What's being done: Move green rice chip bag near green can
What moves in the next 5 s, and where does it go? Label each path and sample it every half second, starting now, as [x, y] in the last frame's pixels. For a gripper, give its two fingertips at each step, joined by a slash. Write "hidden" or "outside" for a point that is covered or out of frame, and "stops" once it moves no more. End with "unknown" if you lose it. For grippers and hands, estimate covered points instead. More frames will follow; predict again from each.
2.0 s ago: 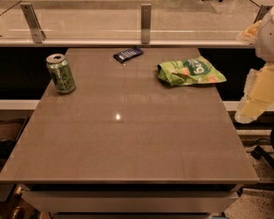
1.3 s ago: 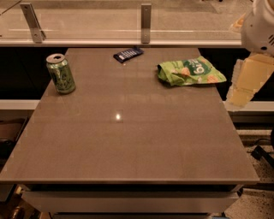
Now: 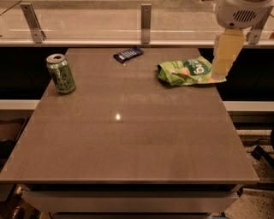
robot gripper with yellow fingers: [217, 78]/[214, 9] [214, 74]/[209, 9] [210, 71]/[203, 9] [206, 69]/[199, 11] [201, 72]/[196, 16] [196, 77]/[193, 26] [192, 81]/[188, 35] [189, 84]/[185, 42] [188, 90]/[181, 52] [185, 91]/[179, 57] [183, 89]/[179, 65]

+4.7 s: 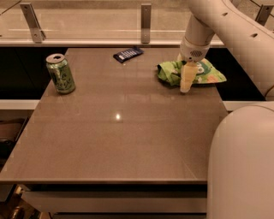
green rice chip bag: [191, 72] [191, 72] [191, 72] [190, 71] [188, 70] [185, 70] [182, 70] [176, 71] [165, 72] [156, 74] [147, 76]
robot gripper with yellow fingers: [184, 91]/[179, 59] [182, 88]/[179, 68] [181, 86]/[180, 72] [181, 85]/[179, 73] [179, 83]/[177, 72] [176, 81]/[174, 70] [172, 82]/[171, 71] [167, 84]/[166, 73] [156, 86]/[156, 75] [147, 88]/[146, 76] [139, 90]/[139, 79]

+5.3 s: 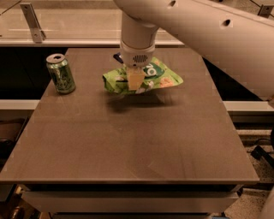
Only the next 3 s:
green rice chip bag: [142, 77] [134, 78] [126, 80] [119, 83] [112, 87] stops
robot gripper with yellow fingers: [134, 92]/[134, 80] [126, 92]/[125, 81] [119, 94]/[118, 83] [112, 98]/[111, 86] [104, 101]/[104, 90] stops

